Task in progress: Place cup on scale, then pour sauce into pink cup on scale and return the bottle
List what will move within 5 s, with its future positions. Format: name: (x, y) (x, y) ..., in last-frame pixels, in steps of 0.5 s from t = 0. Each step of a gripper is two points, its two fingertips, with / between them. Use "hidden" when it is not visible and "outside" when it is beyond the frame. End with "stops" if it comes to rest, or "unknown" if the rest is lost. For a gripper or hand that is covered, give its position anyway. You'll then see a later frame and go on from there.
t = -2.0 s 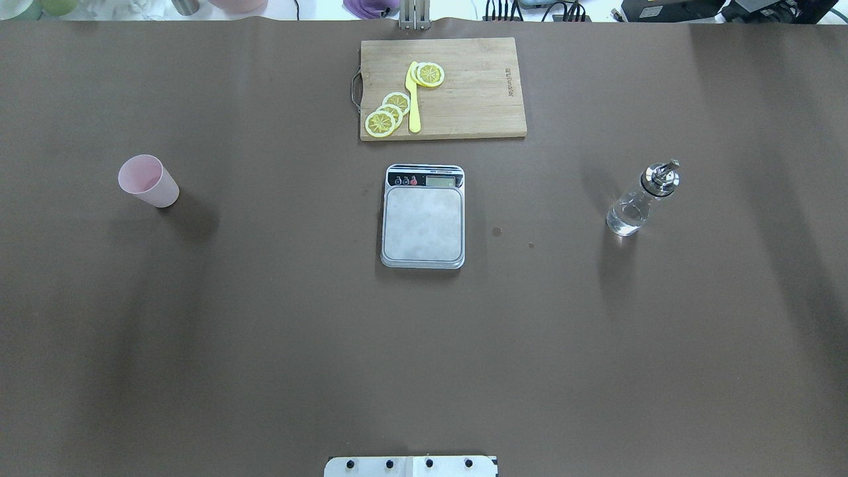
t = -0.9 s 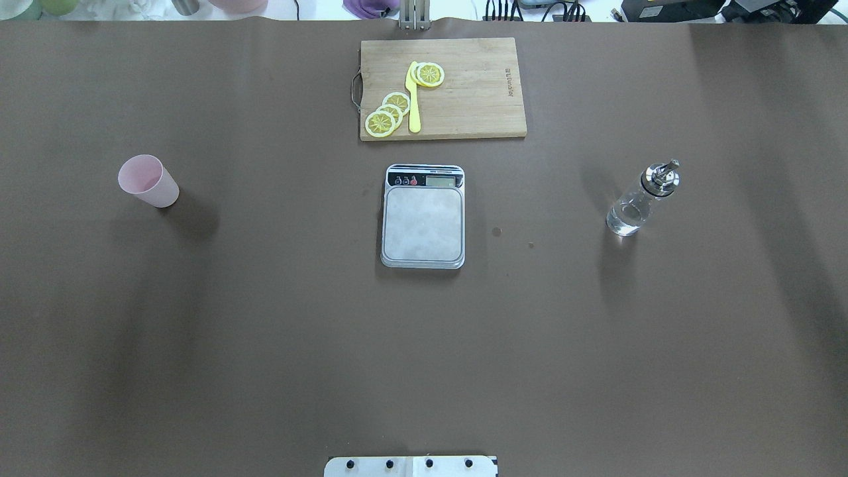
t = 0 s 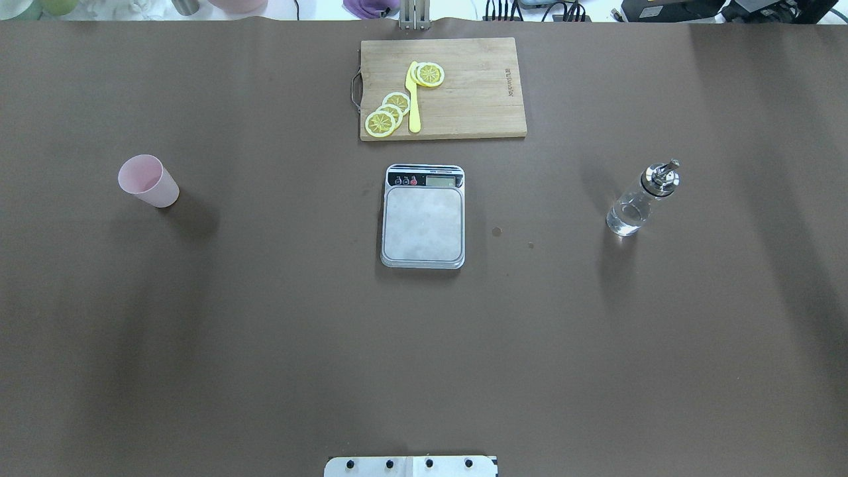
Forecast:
robot's left gripper: outside outside outside outside outside (23, 142)/(81, 139) (58, 154)/(113, 152) (81, 161)/(132, 158) (101, 171)/(148, 169) (110, 177)/(147, 176) (115, 183)/(141, 182)

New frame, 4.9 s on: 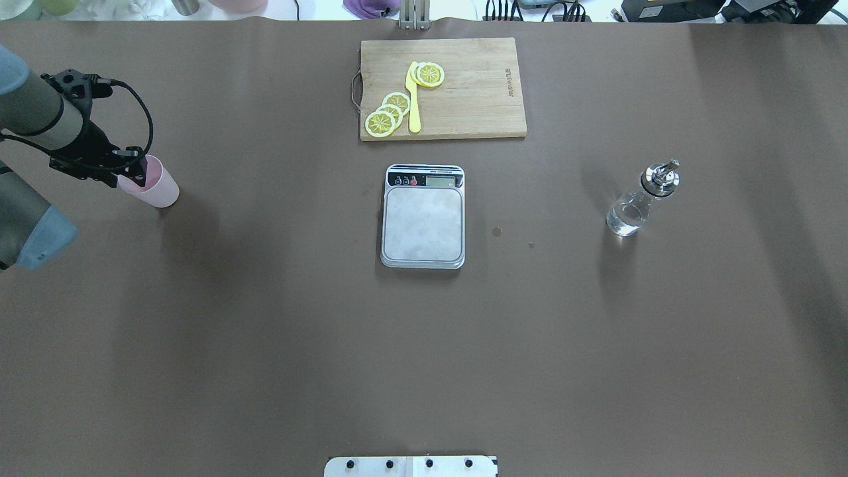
pink plastic cup: (148, 182) (150, 181) (157, 172) (224, 156) (289, 148) (347, 173) (404, 197) (421, 204) stops
robot's left gripper: (112, 181)/(144, 180) (128, 184)/(131, 184) (129, 174)/(131, 174) (170, 141)/(172, 141) (277, 160)/(280, 159) (369, 185)/(371, 184) (392, 206)/(394, 205) (403, 212)/(406, 210) (389, 216)/(422, 195) (345, 207)/(391, 177) (289, 191)/(341, 163)

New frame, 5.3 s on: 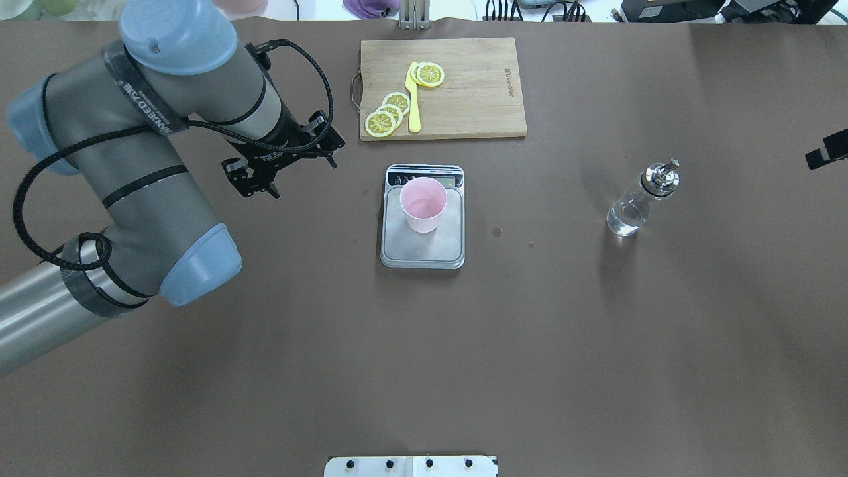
robot's right gripper: (808, 164)/outside (724, 202)/(781, 196) (679, 228)/(736, 217) (662, 240)/(718, 227) (649, 238)/(702, 224) (644, 237)/(694, 223) (642, 240)/(689, 227) (627, 238)/(674, 225) (617, 236)/(663, 223) (619, 236)/(664, 223) (627, 235)/(670, 220)

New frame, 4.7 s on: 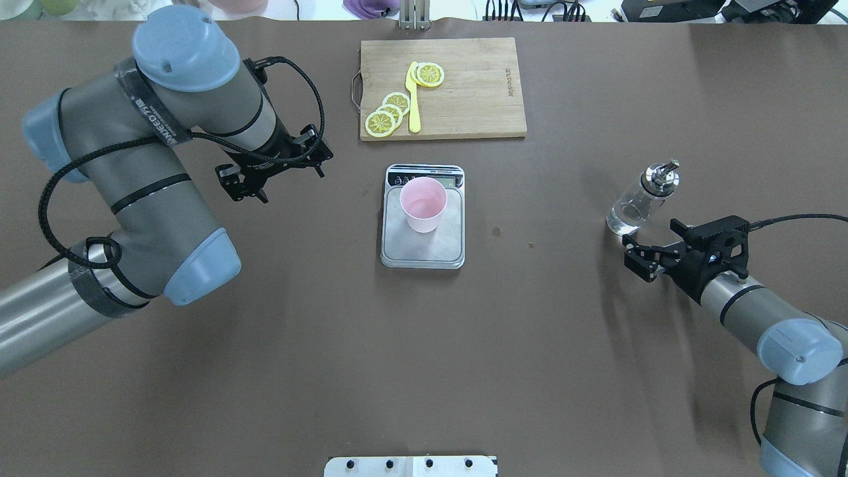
clear glass bottle with metal spout: (640, 200) (640, 200) (640, 200) (640, 200) (640, 200) (639, 201) (641, 189) (641, 167) (632, 151) (604, 152) (573, 167)
robot's left gripper: (267, 196)/(318, 173) (268, 195)/(318, 172) (268, 195)/(318, 172) (267, 196)/(318, 173) (268, 195)/(318, 173) (268, 196)/(319, 173) (268, 196)/(319, 173) (268, 196)/(319, 173) (267, 194)/(318, 172) (245, 178)/(297, 159) (204, 163)/(258, 147)
robot's right gripper: (624, 237)/(668, 223) (627, 232)/(671, 218) (619, 222)/(664, 207) (622, 213)/(666, 199) (616, 209)/(659, 195) (613, 205)/(650, 194) (616, 193)/(647, 184) (616, 173)/(650, 163) (623, 160)/(661, 146) (593, 160)/(632, 142) (568, 177)/(604, 157)

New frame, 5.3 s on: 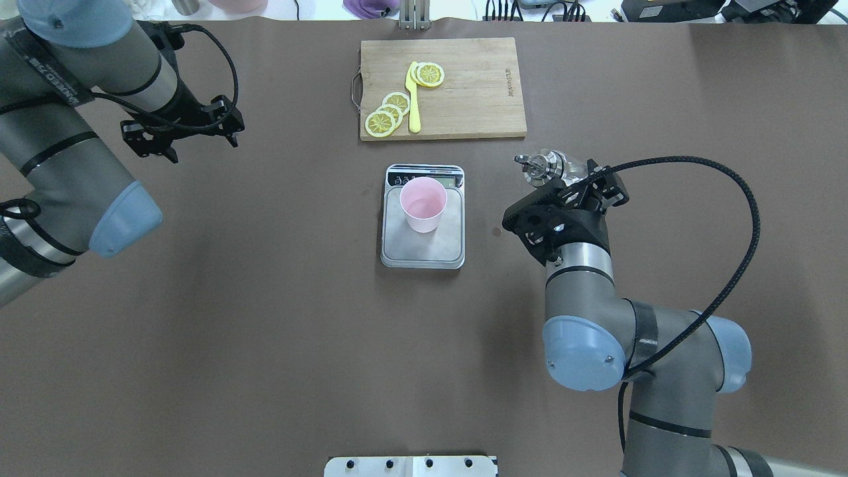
clear glass bottle with metal spout: (562, 178) (557, 181) (557, 180) (541, 175) (544, 167) (536, 168) (523, 174) (513, 177) (516, 170) (517, 163) (518, 158)
robot's left gripper: (178, 156)/(233, 142) (130, 146)/(186, 135) (105, 140)/(163, 131) (100, 141)/(158, 132) (99, 144)/(156, 135) (98, 149)/(155, 140) stops
robot's right gripper: (556, 186)/(590, 165) (548, 190)/(578, 168) (553, 186)/(579, 162) (537, 180)/(559, 157) (542, 171)/(560, 147) (540, 171)/(555, 148) (522, 179)/(533, 156) (517, 182)/(527, 160) (521, 173)/(529, 151) (522, 163)/(530, 142) (523, 157)/(530, 137)

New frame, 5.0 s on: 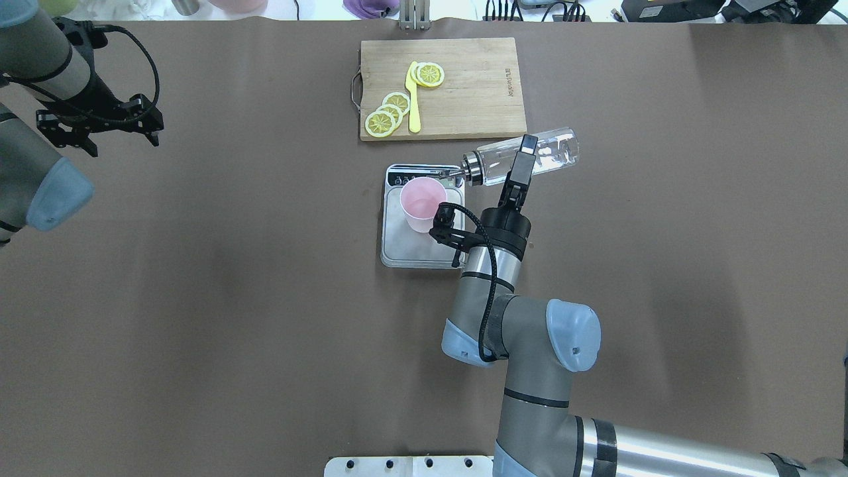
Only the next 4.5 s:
clear glass bottle with metal spout: (518, 158) (518, 152) (516, 147) (517, 150) (518, 156) (532, 147) (554, 134) (595, 120) (627, 118) (641, 125)
robot's left gripper: (96, 150)/(153, 141) (96, 151)/(153, 142) (93, 150)/(150, 141) (92, 148)/(149, 139) (92, 148)/(149, 139) (93, 143)/(150, 134) (92, 137)/(150, 128) (85, 125)/(145, 115) stops
robot's right gripper: (524, 157)/(530, 137) (524, 150)/(529, 131) (522, 144)/(527, 125) (519, 146)/(529, 127) (517, 156)/(535, 137) (510, 163)/(539, 147) (540, 143)/(576, 128) (582, 126)/(620, 114) (605, 131)/(643, 126) (620, 139)/(655, 137)

